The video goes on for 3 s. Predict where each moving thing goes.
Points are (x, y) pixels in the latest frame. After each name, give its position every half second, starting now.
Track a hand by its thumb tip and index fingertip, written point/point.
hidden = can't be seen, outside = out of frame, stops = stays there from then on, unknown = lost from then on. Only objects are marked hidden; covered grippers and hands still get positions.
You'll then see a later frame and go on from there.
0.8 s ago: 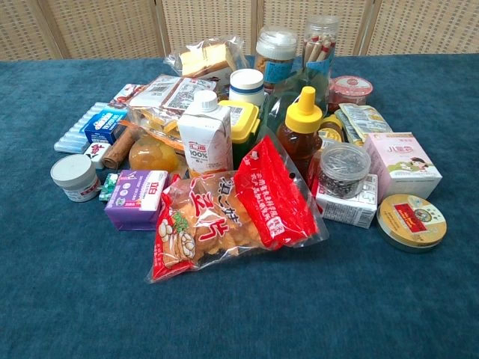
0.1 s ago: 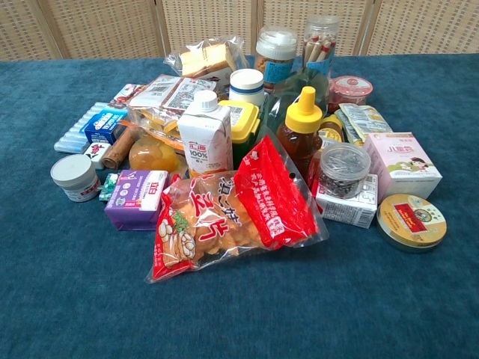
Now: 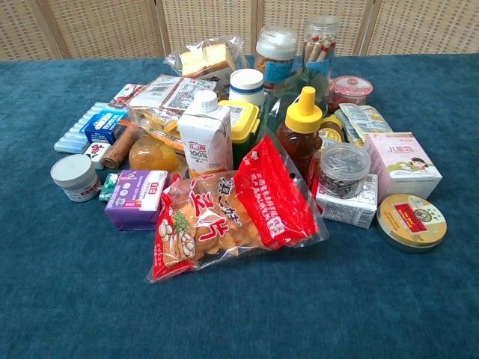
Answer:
small white jar with red label: (76, 178) (76, 178) (76, 178) (70, 180) (60, 157) (36, 94) (9, 27)
left robot hand: outside (20, 180)/(52, 132) (51, 186)/(83, 142) (66, 194)/(89, 159) (57, 171)/(76, 138) (49, 153)/(68, 119) outside

